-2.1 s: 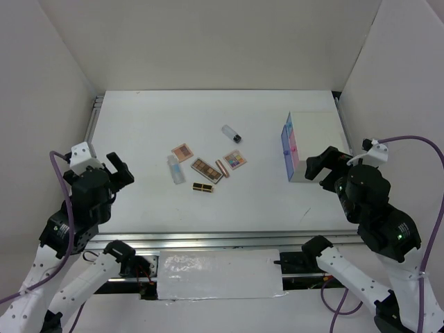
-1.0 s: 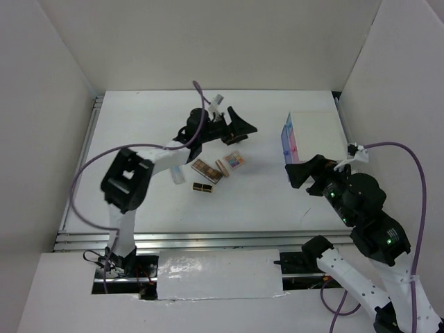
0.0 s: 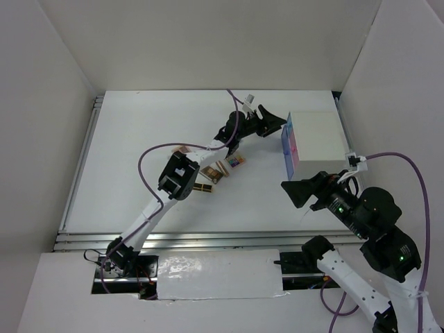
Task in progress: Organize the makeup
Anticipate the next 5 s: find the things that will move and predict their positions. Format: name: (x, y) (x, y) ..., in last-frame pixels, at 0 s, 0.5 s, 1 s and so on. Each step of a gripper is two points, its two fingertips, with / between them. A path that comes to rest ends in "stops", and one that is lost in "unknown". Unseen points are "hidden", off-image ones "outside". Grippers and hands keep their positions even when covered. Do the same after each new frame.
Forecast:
light blue drawer: (300, 126) (300, 126) (300, 126) (300, 126) (300, 126) (300, 126) (300, 126) (297, 126) (287, 126) (275, 126) (275, 126)
robot's left gripper: (280, 127)/(285, 121) (283, 130)/(288, 124) (283, 126)/(287, 121) (285, 124)/(289, 119) (286, 125)/(289, 121) (286, 126)/(288, 122) (286, 126)/(288, 123) (283, 127)/(284, 124) (270, 126)/(271, 124) (256, 127)/(258, 123) (237, 124)/(246, 114)
robot's right gripper: (282, 179)/(300, 178) (287, 182)/(306, 179) (289, 185)/(308, 182) (290, 186)/(308, 183) (290, 186)/(309, 184) (291, 186)/(310, 184) (292, 186)/(310, 183) (292, 185)/(311, 183) (292, 185)/(311, 183) (289, 184)/(307, 182) (287, 182)/(306, 181)

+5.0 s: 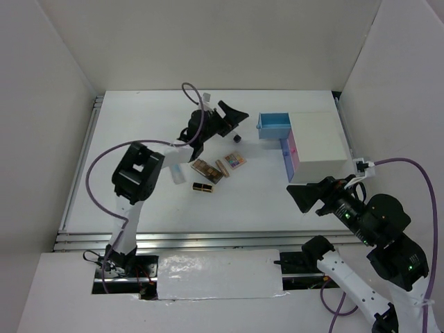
rose-gold lipstick tube: (222, 169) (222, 169) (222, 169) (222, 169) (222, 169) (221, 169) (231, 153) (273, 121) (279, 115) (278, 115) (275, 120)
robot's left gripper: (236, 124)/(246, 114) (204, 149)/(225, 139) (203, 162)/(222, 154) (215, 164)/(225, 160) (217, 164)/(223, 161) (214, 166)/(220, 164) (226, 146)/(232, 144) (276, 109)/(281, 111) (278, 111)/(282, 115) (277, 110)/(282, 114) (271, 105)/(286, 118)
robot's right gripper: (287, 182)/(306, 181) (303, 169)/(326, 171) (300, 172)/(324, 174) (302, 174)/(326, 177) (304, 175)/(328, 177) (317, 174)/(342, 177) (321, 173)/(346, 177) (320, 173)/(345, 177) (313, 180)/(337, 181) (306, 180)/(329, 180) (303, 179)/(327, 180)

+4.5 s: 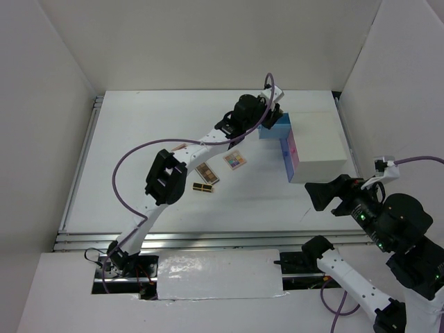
rose-gold lipstick tube: (278, 115) (275, 120) (272, 126) (272, 126) (272, 126) (272, 126) (272, 126) (272, 126) (272, 126) hidden hidden
black and gold lipstick: (203, 187) (203, 187) (203, 187) (203, 187) (203, 187) (203, 189) (203, 194) (213, 176) (246, 118) hidden hidden
robot's left gripper: (277, 110)/(282, 114) (271, 106)/(286, 120) (242, 102)/(266, 106) (186, 173)/(206, 161) (189, 185)/(206, 172) (189, 192)/(204, 180) (194, 188)/(199, 184) (199, 173)/(206, 169) (260, 101)/(267, 105) (283, 101)/(288, 107) (272, 102)/(289, 120)
robot's right gripper: (305, 179)/(329, 180) (303, 179)/(327, 180) (298, 175)/(322, 176) (277, 174)/(299, 174) (275, 175)/(296, 175) (273, 176)/(295, 176) (275, 177)/(296, 176) (278, 176)/(299, 176) (282, 173)/(304, 174) (285, 178)/(307, 178) (284, 177)/(307, 177)

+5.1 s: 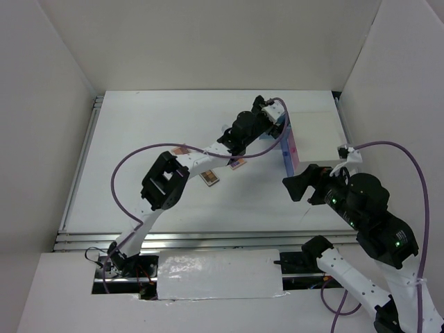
light blue drawer: (275, 126) (275, 126) (275, 126) (279, 126) (289, 127) (300, 127) stops
robot's left gripper: (270, 103)/(287, 119) (212, 82)/(240, 78) (153, 157)/(180, 150) (158, 174)/(185, 173) (162, 177)/(189, 177) (166, 179)/(192, 179) (167, 181)/(192, 181) (170, 180)/(196, 181) (229, 164)/(246, 161) (278, 150)/(285, 142) (289, 151)/(294, 145)
robot's right gripper: (283, 176)/(306, 176) (269, 165)/(288, 167) (236, 122)/(236, 122) (261, 123)/(261, 123) (272, 124)/(272, 124) (286, 121)/(286, 121) (292, 122)/(292, 122) (282, 121)/(284, 122) (291, 100)/(318, 108) (297, 144)/(317, 147) (295, 151)/(315, 151)

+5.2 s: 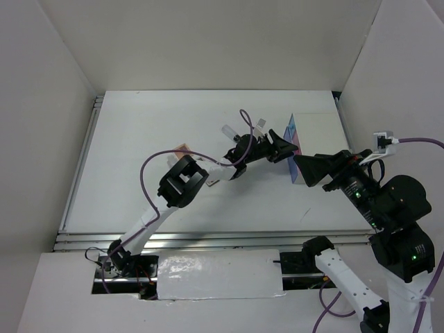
pink drawer: (307, 151) (307, 151) (307, 151) (307, 151) (300, 151) (288, 151) (282, 151) stops
robot's left gripper: (291, 153)/(296, 146) (294, 149)/(297, 144) (294, 151)/(297, 146) (295, 152)/(297, 149) (288, 152)/(290, 150) (272, 149)/(273, 147) (267, 150)/(269, 147) (264, 151)/(266, 147) (244, 141)/(255, 131) (220, 130)/(238, 119) (217, 138)/(235, 129)
robot's right gripper: (294, 151)/(314, 151) (295, 152)/(315, 151) (293, 153)/(313, 152) (292, 153)/(312, 153) (292, 153)/(312, 153) (291, 153)/(311, 152) (288, 153)/(308, 152) (287, 153)/(307, 152) (285, 151)/(305, 151) stops

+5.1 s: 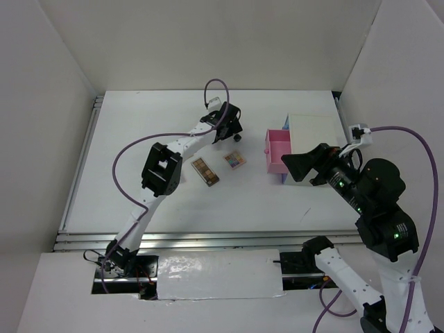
small clear bottle with black cap: (232, 134) (229, 135) (226, 125) (242, 105) (275, 137) (283, 151) (277, 149) stops
clear bottle with blue label: (176, 169) hidden (176, 169) (176, 169) (176, 169) (176, 169) (176, 169) (175, 169) (174, 170) (171, 160) (250, 121)
robot's left gripper: (218, 138)/(236, 129) (223, 136)/(231, 133) (215, 135)/(225, 134) (245, 107)/(255, 105) (271, 143)/(280, 141) (270, 136)/(290, 132) (187, 132)/(211, 124) (159, 167)/(180, 160) (165, 173)/(178, 168) (163, 158)/(174, 153) (250, 123)/(260, 121)
robot's right gripper: (282, 152)/(303, 152) (283, 154)/(303, 154) (284, 154)/(304, 153) (288, 150)/(309, 152) (292, 148)/(313, 150) (294, 147)/(315, 149) (288, 150)/(309, 151) (278, 149)/(297, 150) (278, 149)/(297, 150) (279, 148)/(299, 149) (295, 139)/(316, 144)

